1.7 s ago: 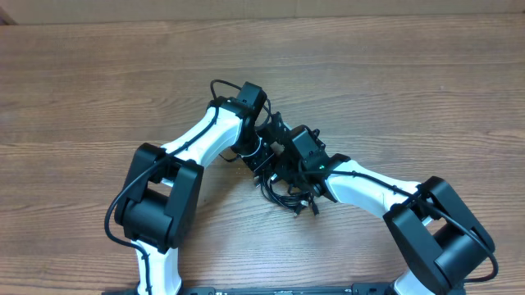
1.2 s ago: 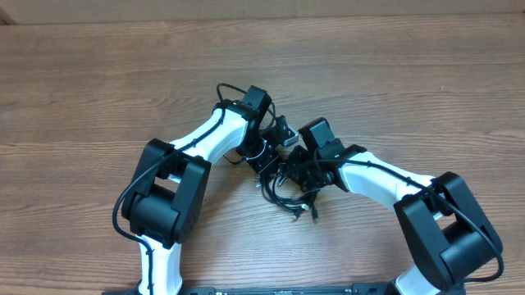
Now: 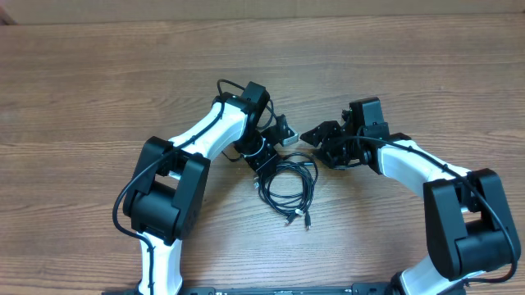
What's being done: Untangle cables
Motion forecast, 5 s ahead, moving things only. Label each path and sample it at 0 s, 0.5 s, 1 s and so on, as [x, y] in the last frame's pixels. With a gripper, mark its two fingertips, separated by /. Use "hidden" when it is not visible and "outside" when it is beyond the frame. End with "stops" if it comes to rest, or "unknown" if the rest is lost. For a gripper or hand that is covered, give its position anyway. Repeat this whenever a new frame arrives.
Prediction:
robot's right gripper: [303, 140]/[312, 151] [292, 167]/[295, 171] [283, 170]/[289, 176] [285, 168]/[290, 172] [280, 166]/[287, 171] [280, 167]/[282, 168] [286, 175]/[286, 175] [283, 173]/[287, 176] [282, 169]/[287, 173] [286, 165]/[286, 165] [293, 153]/[297, 156]

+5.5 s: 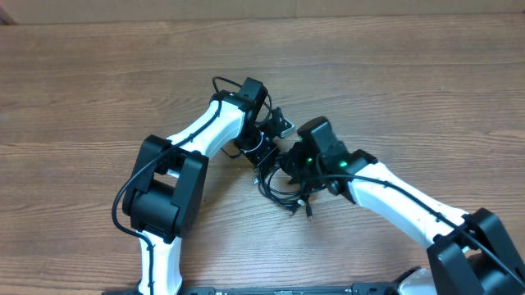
robot's right gripper: [282, 164]/[288, 169] [279, 162]/[286, 167] [282, 162]/[286, 165] [282, 161]/[286, 164] [284, 162]/[284, 162] [292, 145]/[292, 145] [293, 151]/[301, 158] [281, 160]/[288, 165] [281, 157]/[287, 161] [282, 158]/[282, 158] [290, 155]/[290, 155]

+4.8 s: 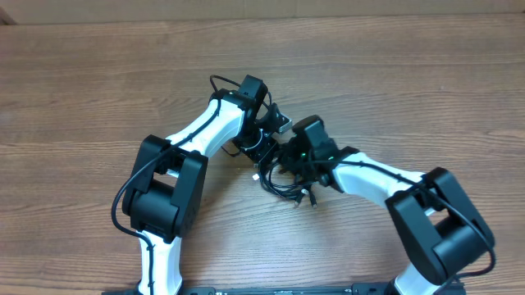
robot's right gripper: [284, 159]/[284, 159] [292, 152]/[292, 152] [320, 131]/[326, 140] [302, 140]/[315, 154] [296, 143]/[308, 158] [302, 146]/[311, 157] [291, 145]/[298, 155] [300, 148]/[301, 150] [315, 141]/[315, 141] [322, 126]/[328, 143] [297, 121]/[307, 133]

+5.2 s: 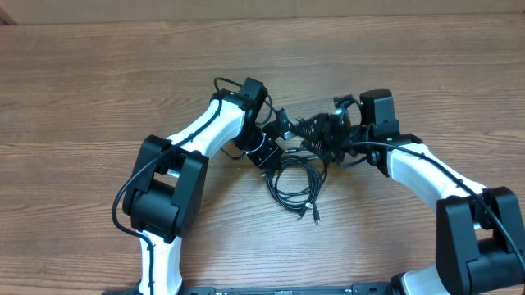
black cable bundle: [299, 178] [298, 174] [298, 171] [299, 167] [297, 164] [296, 164] [294, 163] [294, 162] [295, 163] [300, 170] [302, 158]
robot's left gripper: [280, 166]/[281, 166] [281, 163]/[281, 163] [282, 159]/[282, 159] [283, 154]/[283, 154] [279, 152]/[280, 152] [275, 152]/[275, 152] [273, 152]/[273, 152] [273, 152]/[273, 152] [272, 154]/[273, 154] [282, 161]/[282, 161] [284, 154]/[284, 155]
robot's right gripper: [293, 133]/[302, 143] [293, 162]/[301, 170] [298, 158]/[304, 164] [301, 161]/[305, 165] [297, 156]/[302, 161] [287, 159]/[293, 164] [288, 155]/[293, 159] [290, 155]/[290, 155] [299, 134]/[299, 134] [317, 126]/[325, 137] [332, 138]/[354, 161]

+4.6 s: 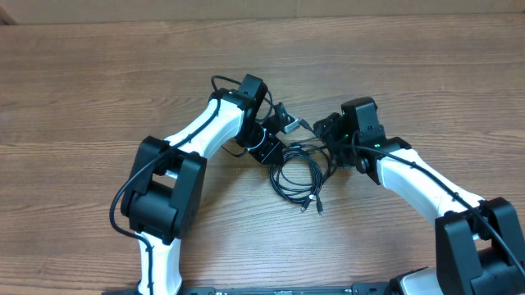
black cable bundle: [300, 170] [303, 155] [287, 135] [274, 125] [261, 121] [251, 119] [249, 119] [246, 124] [243, 132] [241, 137] [241, 141]
robot's left gripper: [282, 161]/[283, 161] [285, 149]/[285, 149] [260, 116]/[260, 116] [249, 111]/[250, 111] [238, 105]/[238, 105] [219, 107]/[219, 107] [219, 108]/[219, 108] [218, 108]/[219, 108] [217, 108]/[219, 108] [214, 110]/[223, 106] [204, 113]/[221, 107]
robot's right gripper: [317, 128]/[332, 146] [333, 139]/[356, 163] [319, 152]/[346, 169] [301, 143]/[324, 158] [269, 141]/[295, 150] [267, 119]/[295, 126] [261, 126]/[289, 132] [262, 145]/[282, 152] [239, 182]/[265, 189] [229, 191]/[255, 196] [206, 204]/[233, 205]

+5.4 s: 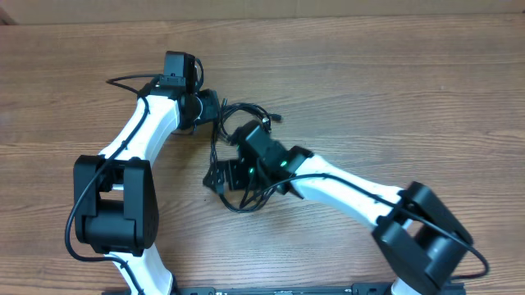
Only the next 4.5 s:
black cable bundle: [241, 144] [242, 147] [242, 147] [242, 147] [242, 146] [237, 141] [229, 133] [232, 133] [249, 136] [259, 137]
robot's left gripper: [199, 117]/[219, 110] [204, 155]/[226, 147] [211, 183]/[233, 177] [217, 208]/[232, 203] [223, 205]/[226, 204] [207, 176]/[209, 176] [189, 157]/[197, 156] [188, 153]/[197, 151] [181, 132]/[191, 132] [189, 126]/[204, 128]
robot's right gripper: [209, 180]/[242, 177] [275, 135]/[309, 144] [296, 135]/[331, 144] [296, 134]/[331, 143] [295, 132]/[330, 141] [278, 121]/[310, 129] [248, 105]/[256, 105] [253, 127]/[258, 127] [292, 144]/[298, 145] [300, 124]/[320, 121]

